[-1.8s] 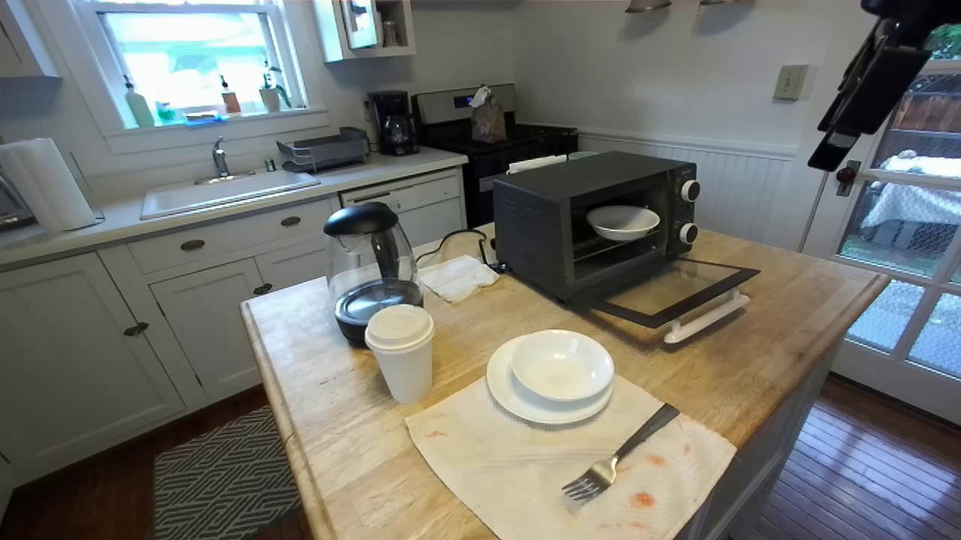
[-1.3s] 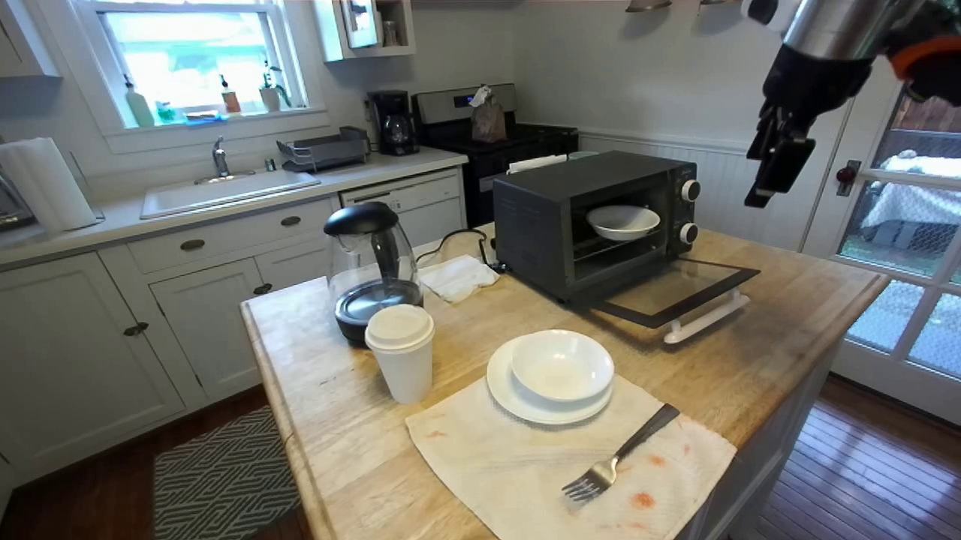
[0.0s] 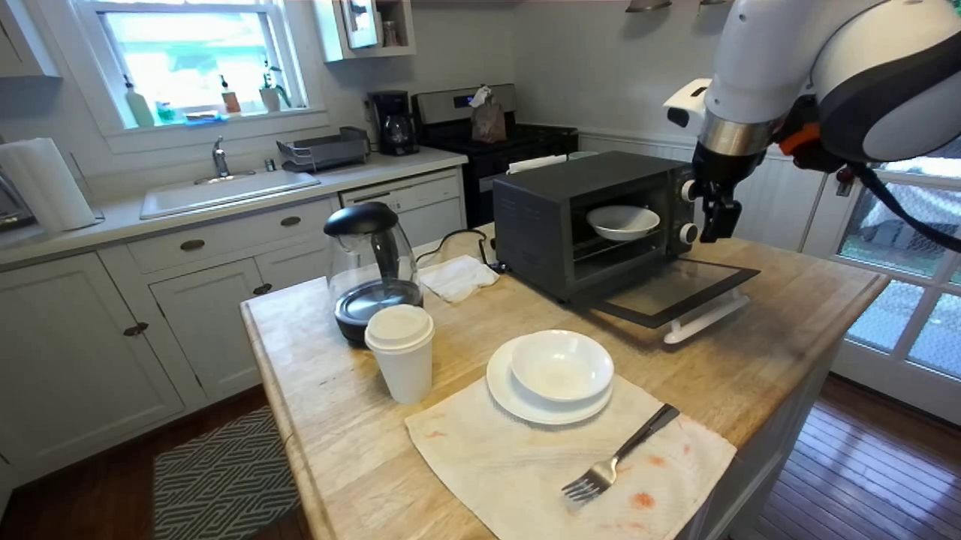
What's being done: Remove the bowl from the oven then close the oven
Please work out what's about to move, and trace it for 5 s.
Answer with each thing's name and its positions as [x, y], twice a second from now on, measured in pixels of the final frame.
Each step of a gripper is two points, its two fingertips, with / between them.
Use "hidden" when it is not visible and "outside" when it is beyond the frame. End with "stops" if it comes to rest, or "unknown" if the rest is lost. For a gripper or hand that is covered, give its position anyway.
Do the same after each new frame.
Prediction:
gripper: [697, 197]/[706, 239] [663, 210]/[671, 251] [644, 215]/[651, 255] [637, 222]/[642, 258] [633, 222]/[637, 249] [632, 224]/[635, 247] [632, 228]/[635, 244] [632, 231]/[633, 240] [632, 232]/[632, 237] stops

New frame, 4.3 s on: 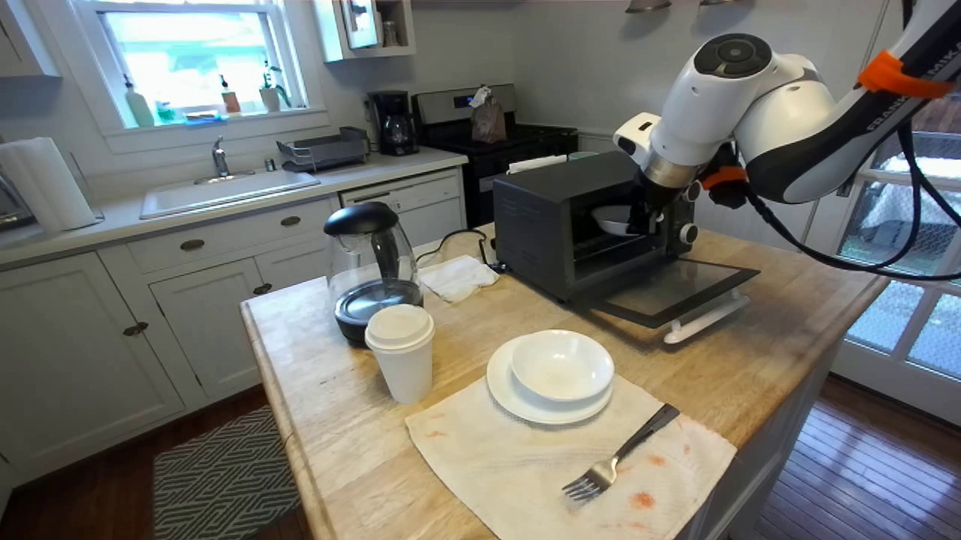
white bowl: [626, 219] [625, 220] [628, 221] [640, 225] [661, 229] [672, 231] [668, 234] [653, 256] [617, 279] [582, 307] [567, 333]
gripper: [630, 229]/[630, 232] [628, 229]/[629, 232] [628, 232]/[628, 235] [639, 236]/[638, 239] [657, 241]/[657, 244] [670, 245]/[669, 249] [669, 246]/[669, 250] [657, 270]/[657, 274] [632, 298]/[634, 303] [605, 331]/[607, 336] [594, 357]/[597, 362]

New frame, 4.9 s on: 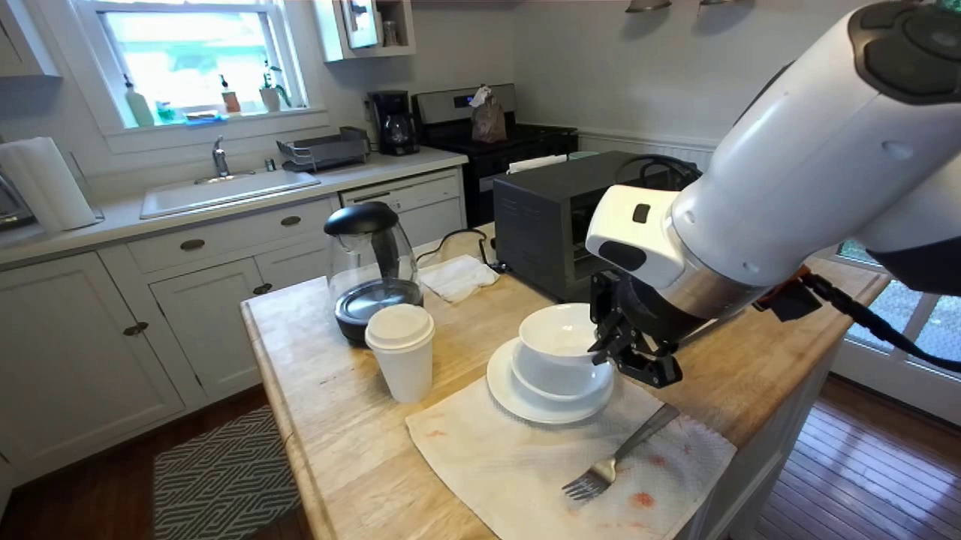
white bowl: [568, 332] [561, 341] [560, 348] [557, 351] [554, 356] stops
gripper: [595, 355]/[598, 360] [586, 363]/[589, 368] [585, 371]/[588, 376] [582, 373]/[585, 378] [579, 376]/[585, 384] [567, 359]/[595, 401] [582, 301]/[608, 362] [599, 274]/[618, 333] [622, 275]/[636, 333] [639, 290]/[648, 348] [640, 285]/[644, 341]

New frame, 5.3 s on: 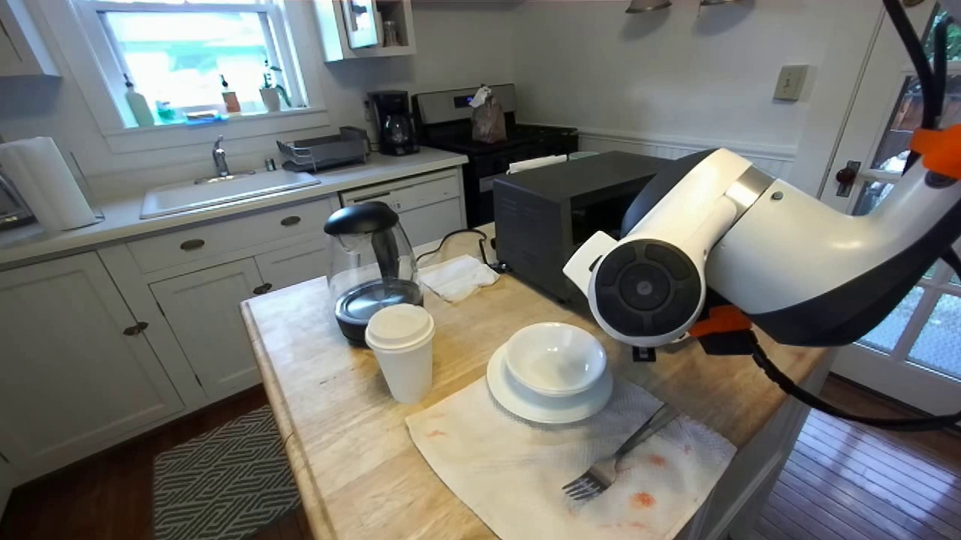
glass toaster oven door: [673, 291] [673, 289] [673, 287] [672, 279] [671, 266] [669, 261] [663, 251] [664, 261] [671, 288] stops
gripper: [634, 281]/[638, 338] [629, 267]/[635, 323] [623, 256]/[632, 311] [612, 241]/[625, 296] [602, 226]/[619, 281] [595, 217]/[613, 271] [586, 203]/[605, 257] [575, 197]/[595, 249] [582, 213]/[605, 264] [594, 242]/[622, 292] [597, 277]/[627, 327]

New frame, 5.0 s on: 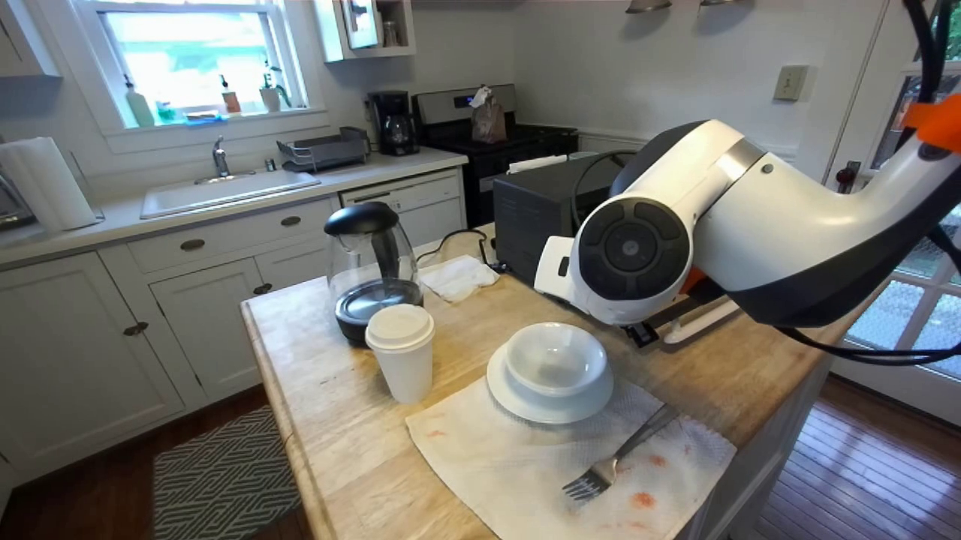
glass toaster oven door: [673, 291] [673, 291] [672, 286] [671, 281] [669, 267] [663, 252] [653, 240] [631, 231] [625, 230] stops
gripper: [597, 277]/[627, 327] [602, 292]/[635, 341] [604, 285]/[637, 332] [604, 270]/[636, 316] [604, 241]/[636, 286] [594, 216]/[625, 263] [581, 198]/[610, 246] [571, 191]/[598, 240] [568, 190]/[592, 238] [582, 187]/[596, 238] [623, 155]/[617, 210]

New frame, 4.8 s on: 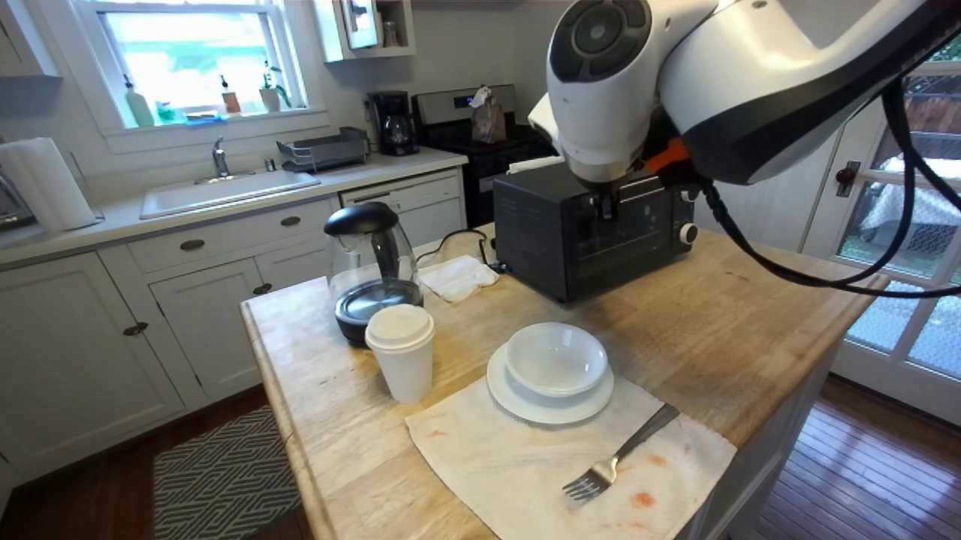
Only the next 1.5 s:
gripper: [603, 168]/[606, 222] [651, 150]/[632, 202] [682, 148]/[648, 196] [708, 145]/[669, 192]

